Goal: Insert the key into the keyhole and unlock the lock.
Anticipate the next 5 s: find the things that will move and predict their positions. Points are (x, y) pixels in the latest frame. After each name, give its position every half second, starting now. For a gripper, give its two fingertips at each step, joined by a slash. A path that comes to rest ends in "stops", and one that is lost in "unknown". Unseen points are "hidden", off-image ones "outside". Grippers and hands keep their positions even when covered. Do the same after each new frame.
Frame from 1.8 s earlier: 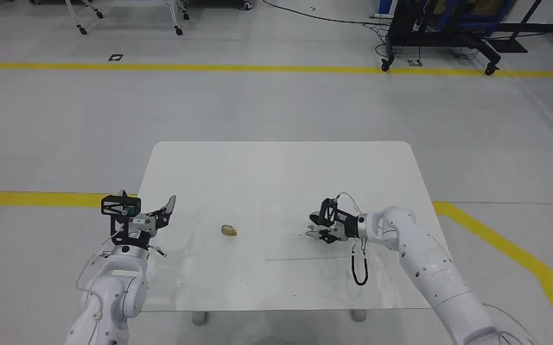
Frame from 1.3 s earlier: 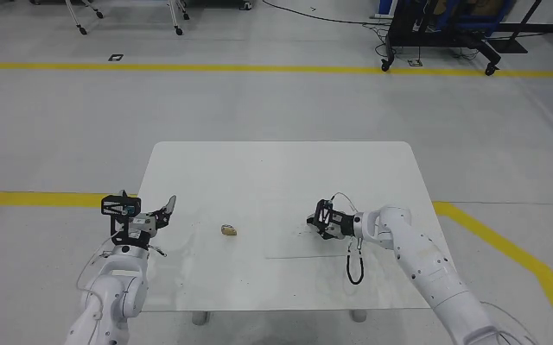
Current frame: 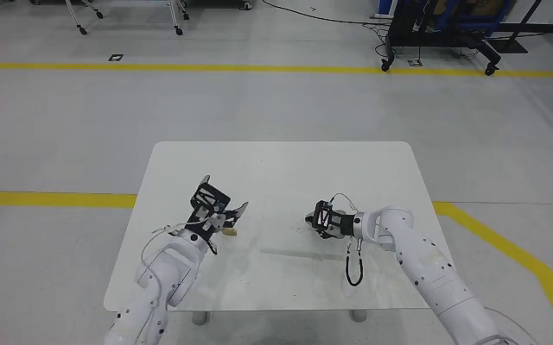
small silver key: (308, 223) (308, 221) (308, 219) (313, 213) (318, 194) (314, 193) (310, 192) (305, 191) (290, 189) (283, 190) (283, 191)
robot's left gripper: (207, 177)/(251, 208) (266, 189)/(293, 227) (266, 197)/(289, 234) (260, 189)/(288, 224) (228, 173)/(269, 201) (234, 177)/(251, 205) (247, 177)/(257, 203) (249, 178)/(260, 204) (272, 187)/(274, 205) (279, 192)/(281, 199) (279, 193)/(279, 193)
robot's right gripper: (305, 223)/(305, 223) (305, 223)/(305, 223) (305, 218)/(306, 218) (311, 209)/(311, 209) (320, 187)/(320, 187) (311, 187)/(312, 187) (308, 184)/(308, 183) (307, 185)/(307, 185) (290, 182)/(290, 181) (283, 182)/(283, 182) (283, 184)/(283, 184)

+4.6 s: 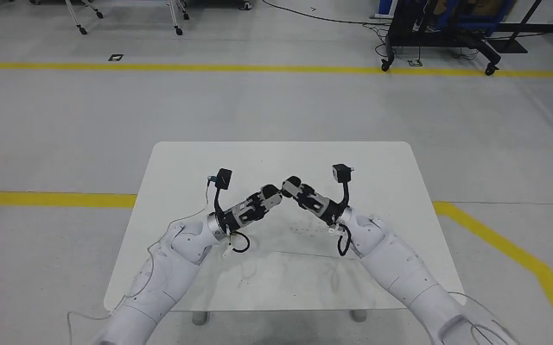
small silver key: (283, 191) (283, 191) (282, 192) (280, 191) (279, 190) (283, 204) (288, 220) (290, 225) (290, 225) (291, 224) (293, 213)
robot's left gripper: (279, 192)/(281, 199) (279, 193)/(279, 193) (280, 192)/(282, 196) (281, 195)/(282, 195) (275, 191)/(275, 191) (280, 207)/(280, 207) (285, 224)/(285, 224) (287, 229)/(287, 229) (286, 228)/(286, 229) (286, 228)/(286, 228) (265, 190)/(267, 211)
robot's right gripper: (283, 182)/(283, 182) (284, 184)/(284, 184) (283, 185)/(283, 184) (282, 185)/(282, 185) (287, 195)/(286, 181) (296, 210)/(302, 186) (295, 223)/(297, 206) (291, 228)/(291, 218) (292, 225)/(292, 222) (291, 226)/(291, 226) (301, 209)/(301, 209)

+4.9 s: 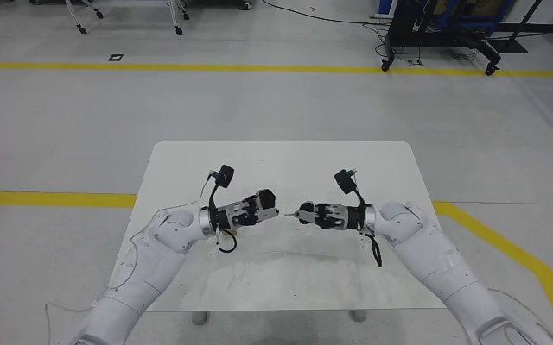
small silver key: (292, 215) (299, 206) (304, 199) (304, 199) (304, 199) (304, 199) (304, 199) (304, 193) (308, 180) (310, 172) (306, 171)
brass padlock: (229, 230) hidden hidden hidden (229, 230) (228, 233) (228, 232) (237, 218) (250, 197) (259, 190) (273, 192)
robot's left gripper: (274, 198)/(276, 215) (259, 186)/(261, 211) (235, 199)/(250, 249) (220, 207)/(232, 241) (223, 215)/(232, 243) (232, 229)/(233, 232) (233, 226)/(233, 226) (250, 221)/(250, 221) (257, 178)/(257, 178) (264, 185)/(264, 185) (276, 188)/(277, 187)
robot's right gripper: (297, 215)/(297, 214) (310, 200)/(310, 200) (310, 200)/(310, 200) (310, 200)/(310, 200) (310, 200)/(310, 200) (310, 200)/(310, 200) (310, 200)/(310, 200) (309, 200)/(309, 200) (318, 175)/(318, 175) (311, 177)/(311, 177) (311, 172)/(311, 172)

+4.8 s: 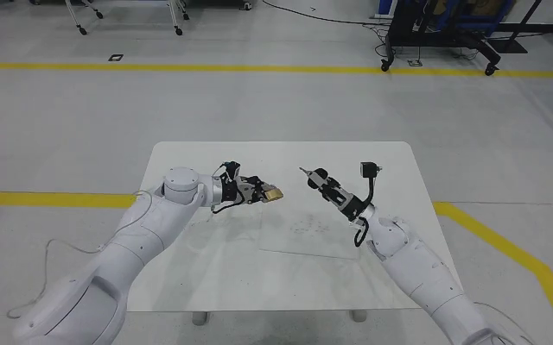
small silver key: (306, 172) (307, 170) (302, 179) (295, 191) (285, 204) (281, 209) (281, 207) (282, 206) (283, 202) (284, 198) (284, 198)
robot's right gripper: (310, 173)/(310, 173) (311, 171)/(311, 171) (300, 176)/(301, 176) (304, 188)/(304, 188) (285, 212)/(285, 211) (283, 214)/(283, 214) (282, 211)/(282, 210) (284, 209)/(284, 208) (289, 201)/(289, 201) stops

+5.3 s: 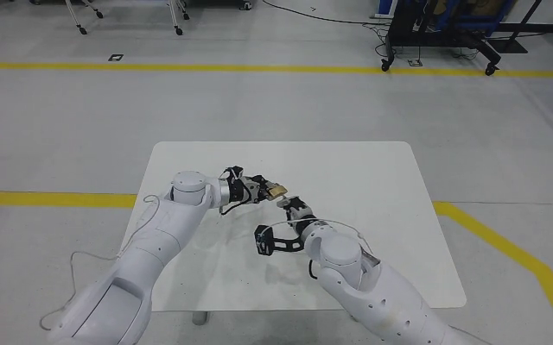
small silver key: (284, 198) (284, 197) (284, 197) (283, 198) (282, 198) (282, 196) (280, 192) (276, 183) (277, 181) stops
brass padlock: (276, 190) (276, 190) (276, 190) (276, 190) (276, 191) (276, 190) (275, 187) (270, 177) stops
robot's left gripper: (280, 187)/(280, 187) (280, 187)/(280, 187) (279, 187)/(279, 187) (279, 188)/(279, 187) (280, 188)/(280, 187) (280, 189)/(280, 188) (279, 185)/(279, 185) (271, 169)/(271, 169) (274, 170)/(274, 169) stops
robot's right gripper: (285, 200)/(285, 200) (281, 201)/(281, 200) (287, 201)/(287, 201) (283, 201)/(283, 201) (283, 201)/(283, 200) (281, 200)/(281, 200) (281, 206)/(281, 190) (274, 215)/(293, 166) (269, 200)/(281, 178) (279, 185)/(279, 184) (279, 183)/(279, 183)

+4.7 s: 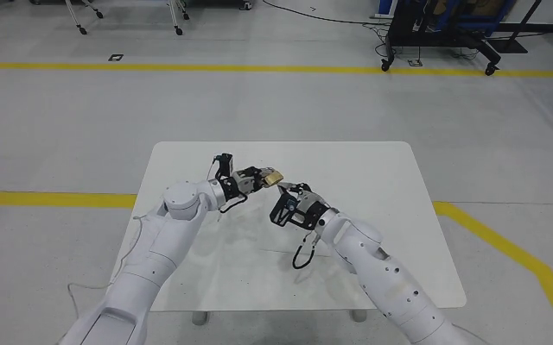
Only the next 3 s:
small silver key: (278, 183) (283, 182) (285, 185) (291, 216) (295, 224) (297, 231) (296, 231)
brass padlock: (272, 176) (275, 177) (273, 178) (282, 206) (286, 217) (290, 225) (290, 224)
robot's left gripper: (274, 171)/(274, 171) (275, 169)/(275, 169) (272, 168)/(272, 167) (284, 197)/(284, 197) (285, 222)/(293, 222) (267, 208)/(298, 203) (241, 172)/(277, 181)
robot's right gripper: (278, 185)/(278, 184) (283, 184)/(284, 184) (285, 193)/(291, 183) (317, 208)/(350, 163) (317, 208)/(350, 163) (317, 208)/(350, 163) (325, 193)/(362, 152)

